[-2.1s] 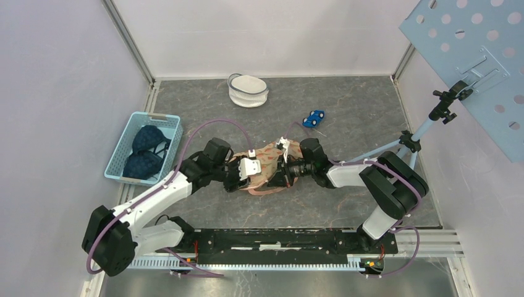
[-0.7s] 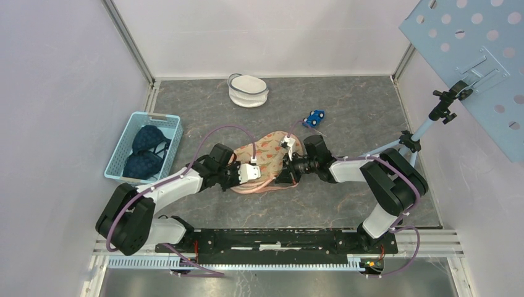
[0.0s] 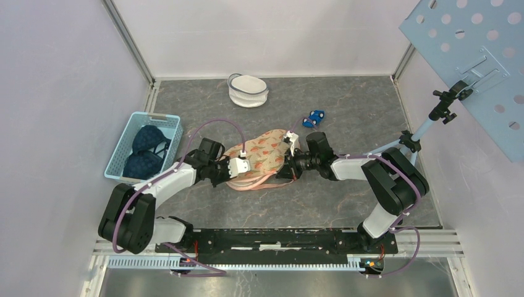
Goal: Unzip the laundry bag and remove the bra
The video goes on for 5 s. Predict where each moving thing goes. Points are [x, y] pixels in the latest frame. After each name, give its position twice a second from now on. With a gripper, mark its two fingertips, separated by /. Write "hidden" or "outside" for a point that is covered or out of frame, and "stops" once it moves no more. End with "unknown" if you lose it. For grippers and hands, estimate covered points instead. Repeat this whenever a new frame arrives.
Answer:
peach patterned laundry bag: [262, 161] [263, 162] [262, 165] [255, 162] [253, 161] [250, 161] [246, 161] [244, 161] [247, 158] [260, 152] [261, 152]
robot's left gripper: [228, 178]/[228, 178] [238, 170]/[240, 181] [256, 176]/[257, 185] [251, 177]/[251, 177] [236, 172]/[236, 172] [244, 171]/[245, 179] [259, 180]/[260, 188] [256, 183]/[256, 183] [249, 183]/[249, 183] [251, 168]/[251, 174] [259, 175]/[259, 187]
robot's right gripper: [276, 175]/[276, 175] [271, 177]/[271, 177] [269, 179]/[269, 179] [277, 176]/[277, 176] [281, 174]/[281, 174] [275, 181]/[275, 181] [272, 184]/[272, 184] [275, 185]/[275, 185] [282, 179]/[282, 179] [277, 190]/[277, 190] [272, 190]/[272, 190]

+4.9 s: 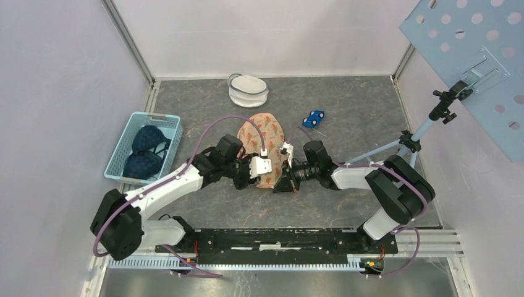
robot's left gripper: [256, 172]/[257, 184] [264, 179]/[264, 187] [259, 182]/[259, 182] [254, 176]/[255, 182] [259, 181]/[260, 188] [256, 185]/[256, 185] [254, 184]/[255, 191] [261, 180]/[262, 189] [262, 183]/[262, 183] [262, 174]/[264, 185] [227, 142]/[239, 146]
robot's right gripper: [273, 190]/[273, 190] [271, 188]/[271, 188] [276, 185]/[276, 185] [276, 184]/[276, 184] [269, 185]/[269, 185] [275, 181]/[275, 181] [276, 179]/[276, 179] [272, 184]/[272, 184] [274, 179]/[274, 179] [277, 174]/[278, 173] [277, 172]/[285, 161]

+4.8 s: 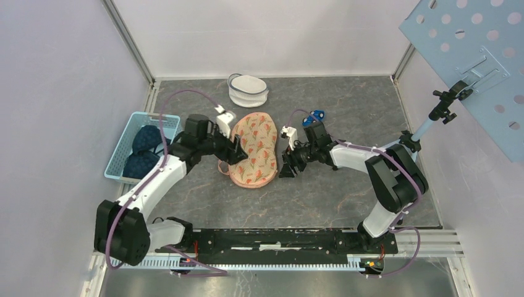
peach patterned laundry bag: [254, 150] [254, 150] [254, 150] [251, 152] [245, 155] [244, 159] [251, 160] [261, 161] stops
robot's left gripper: [237, 148]/[248, 156] [225, 152]/[235, 151] [235, 153]/[238, 153] [234, 150]/[234, 150] [229, 150]/[229, 150] [247, 154]/[247, 154] [277, 155]/[277, 155] [291, 146]/[295, 149] [255, 131]/[263, 134] [234, 138]/[243, 140] [234, 146]/[243, 148]
robot's right gripper: [279, 175]/[285, 167] [274, 165]/[282, 153] [273, 167]/[280, 158] [270, 169]/[277, 160] [258, 180]/[263, 170] [278, 162]/[285, 150] [297, 152]/[306, 142] [304, 154]/[314, 142] [302, 150]/[312, 139] [281, 149]/[290, 142] [260, 146]/[269, 138]

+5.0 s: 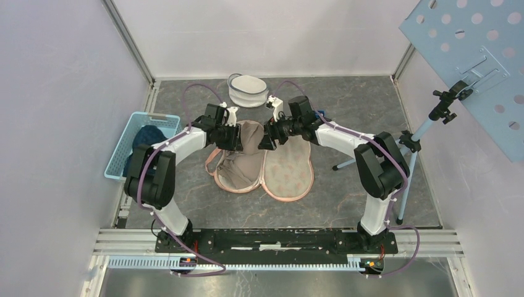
robot's left gripper: [236, 148]/[242, 149] [240, 141]/[240, 141] [240, 134]/[240, 134] [238, 132]/[238, 132] [240, 132]/[240, 132] [229, 136]/[234, 136] [230, 148]/[232, 153] [234, 146]/[236, 154] [244, 153]/[245, 161] [242, 159]/[242, 159] [239, 153]/[240, 160]
robot's right gripper: [259, 146]/[267, 138] [257, 149]/[264, 140] [245, 155]/[250, 145] [238, 166]/[244, 153] [242, 159]/[242, 158] [241, 158]/[241, 158] [246, 165]/[246, 165] stops

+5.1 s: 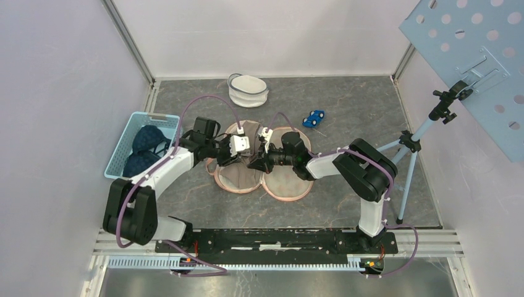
robot's left gripper: [240, 153]/[241, 160] [245, 152]/[246, 154] [242, 159]/[242, 159] [242, 157]/[242, 157] [244, 155]/[244, 155] [246, 155]/[246, 155] [241, 150]/[243, 159] [242, 154]/[243, 159] [242, 159]/[242, 159] [243, 160]/[243, 160] [241, 165]/[241, 165]
robot's right gripper: [248, 165]/[248, 165] [248, 166]/[248, 166] [249, 164]/[249, 164] [247, 167]/[249, 162] [242, 161]/[243, 157] stops

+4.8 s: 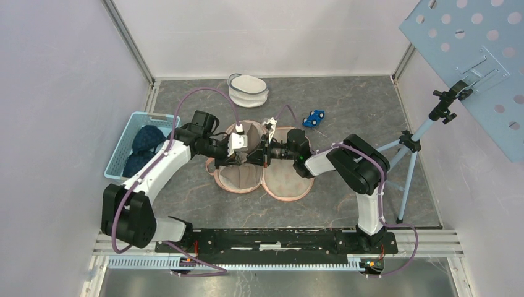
robot's left gripper: [241, 164]/[241, 164] [242, 161]/[242, 161] [247, 157]/[247, 157] [241, 155]/[241, 155] [244, 162]/[244, 162] [238, 157]/[238, 157] [238, 157]/[238, 157] [237, 153]/[237, 153] [238, 157]/[238, 157] [242, 162]/[242, 162] [241, 163]/[241, 163]
robot's right gripper: [243, 159]/[243, 159] [242, 159]/[242, 159] [240, 157]/[240, 157] [242, 161]/[242, 161] [241, 159]/[241, 159] [242, 159]/[242, 159] [242, 161]/[242, 161] [243, 166]/[243, 166] [246, 169]/[246, 169] [245, 171]/[247, 165] [242, 162]/[242, 162]

